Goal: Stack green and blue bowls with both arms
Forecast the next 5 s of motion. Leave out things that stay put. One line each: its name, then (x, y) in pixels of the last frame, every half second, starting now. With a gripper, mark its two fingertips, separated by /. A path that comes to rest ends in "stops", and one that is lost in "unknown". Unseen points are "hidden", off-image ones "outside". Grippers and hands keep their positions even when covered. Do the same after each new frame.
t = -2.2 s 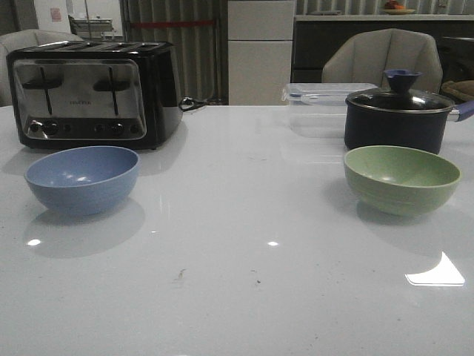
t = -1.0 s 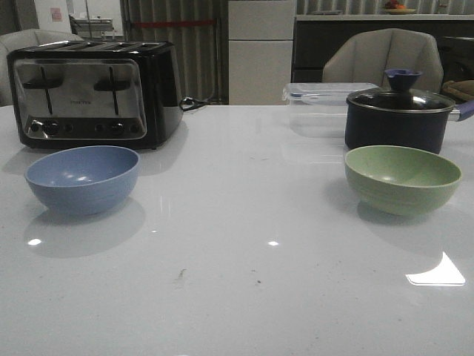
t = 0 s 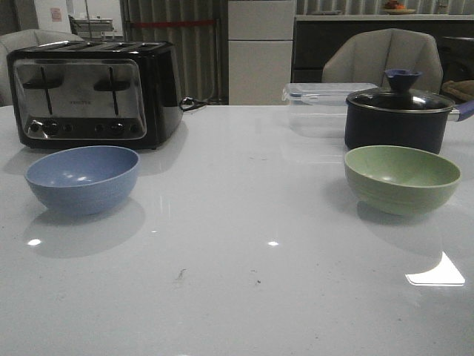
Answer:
green bowl: (402, 180) (402, 180) (402, 180) (402, 180) (402, 179) (376, 171) (289, 188) (270, 211) (252, 232) (248, 237) (248, 237)
robot's right gripper: outside outside outside (438, 162)/outside (429, 185)/(455, 188) (434, 160)/(449, 162) (320, 181)/(334, 180) (275, 224)/(302, 218) (298, 116)/(331, 110) (427, 111)/(461, 102) (458, 104)/outside

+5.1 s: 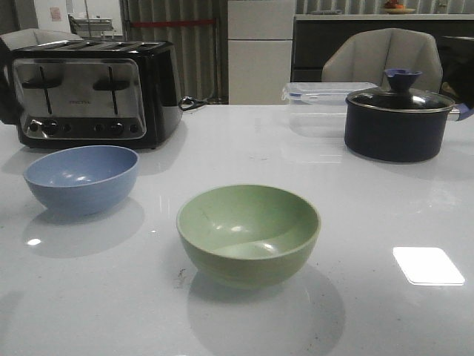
blue bowl: (82, 180) (82, 180) (115, 174) (169, 163) (224, 152) (249, 202) (250, 212) stops
robot's left gripper: outside/(6, 124) (23, 176)/(63, 179) (47, 183)/(58, 184) (52, 134)/(62, 134) (166, 100)/(176, 100) (205, 186)/(215, 188) (196, 189)/(223, 196) (135, 72)/(165, 79) outside outside outside
robot's right gripper: (458, 104)/outside (458, 104)/outside (458, 104)/outside (457, 104)/outside (457, 104)/outside (457, 104)/outside (457, 104)/outside (457, 104)/outside (457, 104)/outside (464, 114)/outside (472, 113)/outside

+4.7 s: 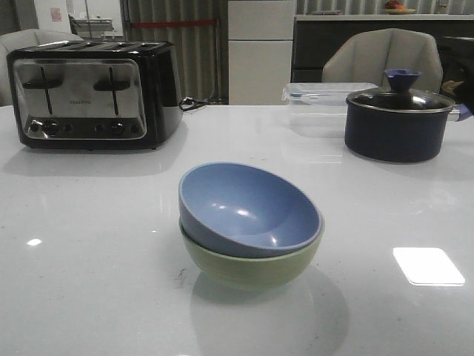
robot's right gripper: (465, 115)/outside outside outside outside outside outside outside outside outside outside outside

